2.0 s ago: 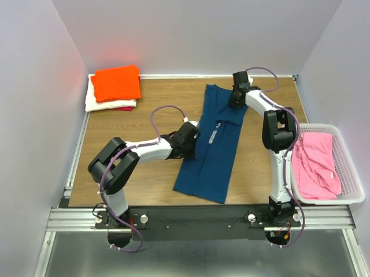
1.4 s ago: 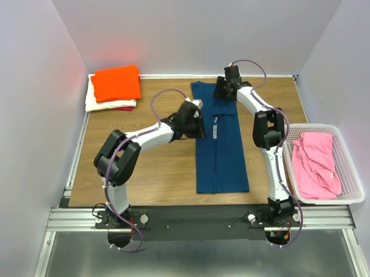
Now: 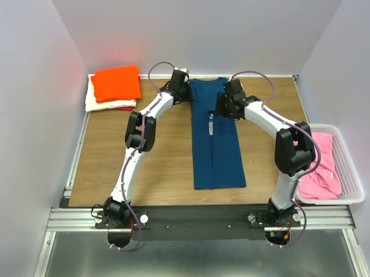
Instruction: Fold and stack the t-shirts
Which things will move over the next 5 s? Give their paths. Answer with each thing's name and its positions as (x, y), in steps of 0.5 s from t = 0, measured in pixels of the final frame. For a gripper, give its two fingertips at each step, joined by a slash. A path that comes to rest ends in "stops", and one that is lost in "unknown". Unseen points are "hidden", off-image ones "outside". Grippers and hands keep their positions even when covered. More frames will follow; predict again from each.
dark blue t-shirt: (216, 134) (210, 130) stops
robot's left gripper: (190, 99)/(191, 99) (177, 90)/(181, 89) (169, 102)/(174, 100) (179, 151)/(184, 150) (186, 160)/(191, 160) (189, 167)/(193, 168) (193, 170)/(193, 170) stops
robot's right gripper: (216, 115)/(227, 116) (215, 125)/(227, 127) (226, 143)/(236, 145) (228, 156)/(235, 157) (227, 168)/(232, 168) (229, 169)/(231, 170) (231, 169)/(231, 169) (233, 171)/(233, 171) (233, 172)/(236, 173) (232, 174)/(236, 175) (234, 175)/(234, 175)

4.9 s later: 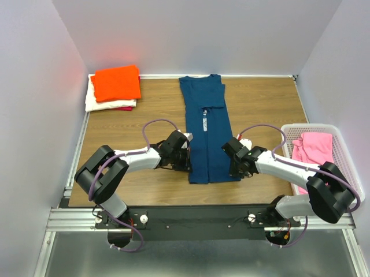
robot's left gripper: (192, 171)/(192, 171) (192, 171)/(192, 171) (190, 173)/(190, 173) (188, 175)/(188, 175) (183, 174)/(186, 175) (185, 170)/(188, 171) (186, 169)/(188, 170) (187, 169)/(189, 169) (182, 173)/(187, 174) stops
robot's right gripper: (234, 175)/(234, 175) (235, 175)/(235, 175) (239, 176)/(239, 176) (238, 178)/(239, 178) (230, 170)/(233, 170) (212, 174)/(217, 174) (211, 177)/(212, 177) (211, 177)/(211, 177) (220, 173)/(224, 174) (214, 180)/(220, 181) (215, 182)/(215, 182)

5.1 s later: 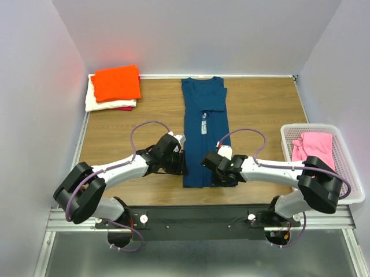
robot's left gripper: (184, 173)/(188, 173) (184, 173)/(188, 174) (184, 173)/(188, 174) (183, 175)/(187, 175) (182, 175)/(186, 176) (182, 176)/(186, 176) (182, 176)/(186, 177) (181, 176)/(187, 177) (182, 182)/(187, 183) (186, 185)/(190, 185) (189, 186)/(191, 186)
robot's right gripper: (215, 182)/(215, 182) (214, 180)/(214, 180) (210, 179)/(214, 179) (210, 180)/(210, 180) (209, 181)/(213, 181) (210, 181)/(210, 181) (207, 181)/(207, 181) (203, 179)/(210, 179) (214, 178)/(220, 179) (229, 177)/(235, 179) (232, 182)/(240, 184)

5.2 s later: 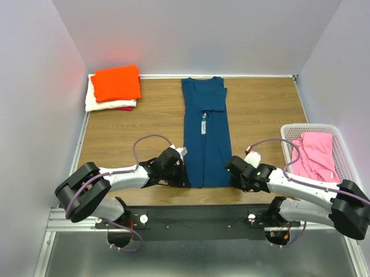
dark blue t-shirt: (206, 133) (206, 134) (206, 141) (206, 133) (206, 126) (206, 123) stops
robot's left gripper: (190, 186)/(191, 186) (190, 188)/(190, 188) (188, 191)/(188, 191) (193, 170)/(193, 170) (192, 145)/(192, 145) (192, 132)/(192, 132) (192, 127)/(192, 127) (190, 126)/(190, 126) (187, 123)/(192, 123) (190, 124)/(190, 124) (194, 122)/(194, 122)
robot's right gripper: (231, 182)/(237, 184) (228, 184)/(228, 184) (224, 193)/(224, 193) (220, 167)/(220, 167) (222, 142)/(222, 142) (223, 133)/(223, 133) (225, 130)/(225, 130) (226, 127)/(226, 127) (220, 122)/(230, 125) (221, 123)/(226, 124) (214, 124)/(219, 125)

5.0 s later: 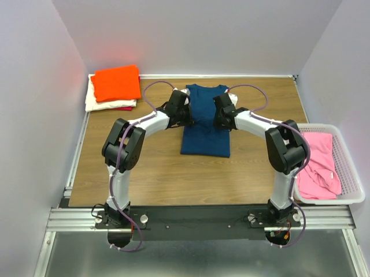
robot's left gripper: (194, 123)/(194, 123) (188, 122)/(188, 122) (188, 120)/(188, 120) (189, 117)/(190, 116) (210, 136)/(211, 136) (218, 148)/(218, 148) (218, 151)/(218, 151) (218, 151)/(218, 151) (199, 121)/(199, 121) (192, 123)/(192, 123) (188, 122)/(188, 122)
robot's right gripper: (215, 125)/(219, 126) (218, 122)/(222, 123) (222, 119)/(227, 120) (226, 115)/(231, 116) (227, 120)/(231, 121) (229, 122)/(229, 122) (228, 119)/(228, 119) (228, 118)/(232, 119) (228, 116)/(233, 117) (221, 141)/(225, 142) (223, 145)/(228, 146)

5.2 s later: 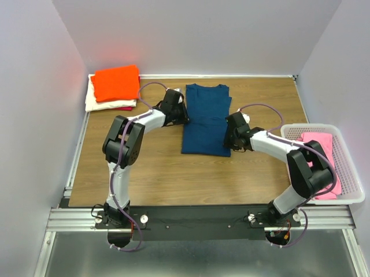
dark blue t-shirt: (206, 121) (206, 121) (206, 121) (206, 121) (206, 121) (206, 127) (206, 139) (205, 137) (205, 128) (206, 120) (206, 119)
robot's left gripper: (188, 121)/(189, 120) (176, 139)/(181, 138) (179, 149)/(184, 148) (184, 151)/(189, 151) (187, 151)/(187, 151) (188, 154)/(188, 154) (186, 174)/(186, 174) (187, 157)/(187, 157) (184, 132)/(184, 132) (181, 102)/(184, 101) (176, 96)/(181, 95)
robot's right gripper: (223, 145)/(228, 146) (226, 147)/(234, 150) (226, 150)/(233, 154) (226, 153)/(232, 156) (226, 153)/(229, 154) (229, 155)/(229, 155) (233, 169)/(233, 169) (235, 157)/(235, 157) (232, 133)/(232, 133) (226, 105)/(227, 106) (231, 101)/(239, 104)

